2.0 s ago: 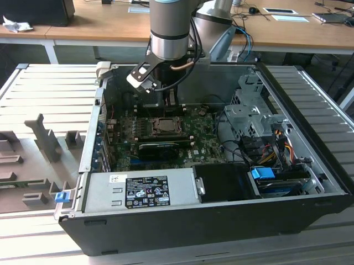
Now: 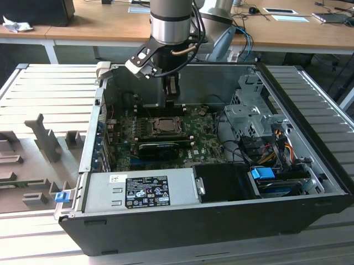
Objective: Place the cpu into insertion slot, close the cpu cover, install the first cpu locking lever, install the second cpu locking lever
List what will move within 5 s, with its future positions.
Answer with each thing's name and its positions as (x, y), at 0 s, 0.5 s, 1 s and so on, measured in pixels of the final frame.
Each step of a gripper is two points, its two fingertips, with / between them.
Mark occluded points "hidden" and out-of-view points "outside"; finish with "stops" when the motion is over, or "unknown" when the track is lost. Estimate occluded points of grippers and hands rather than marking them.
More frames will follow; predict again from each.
gripper: (170, 112)/(170, 112) (171, 106)/(170, 105) (171, 99)/(171, 99) stops

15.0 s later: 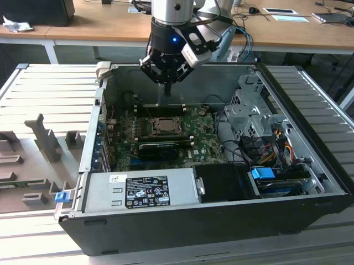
gripper: (167, 100)/(167, 100) (162, 103)/(162, 103) (160, 108)/(160, 108) (152, 112)/(152, 112) (148, 114)/(148, 114) (145, 117)/(145, 117) (141, 119)/(141, 119) (140, 117)/(140, 117) (140, 114)/(140, 114) (139, 112)/(139, 112) (139, 110)/(139, 110)

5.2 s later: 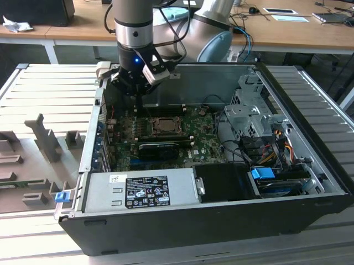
metal cpu locking lever: (146, 109) (147, 109) (148, 109) (150, 108) (151, 108) (153, 109) (156, 110) (159, 111) (162, 112) stops
gripper: (139, 110)/(139, 110) (139, 110)/(139, 110) (141, 111)/(141, 111) (144, 111)/(144, 111) (147, 111)/(147, 111) (153, 111)/(153, 111) (162, 111)/(162, 111) stops

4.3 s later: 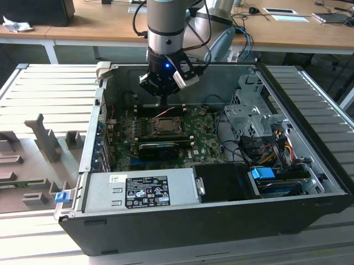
gripper: (164, 108)/(164, 108) (164, 110)/(164, 110) (164, 112)/(164, 112) (165, 114)/(165, 114) (166, 113)/(166, 114) (168, 113)/(168, 113) (169, 113)/(169, 113) (171, 114)/(170, 114) (171, 115)/(171, 115) (171, 116)/(171, 116) (171, 118)/(171, 118)

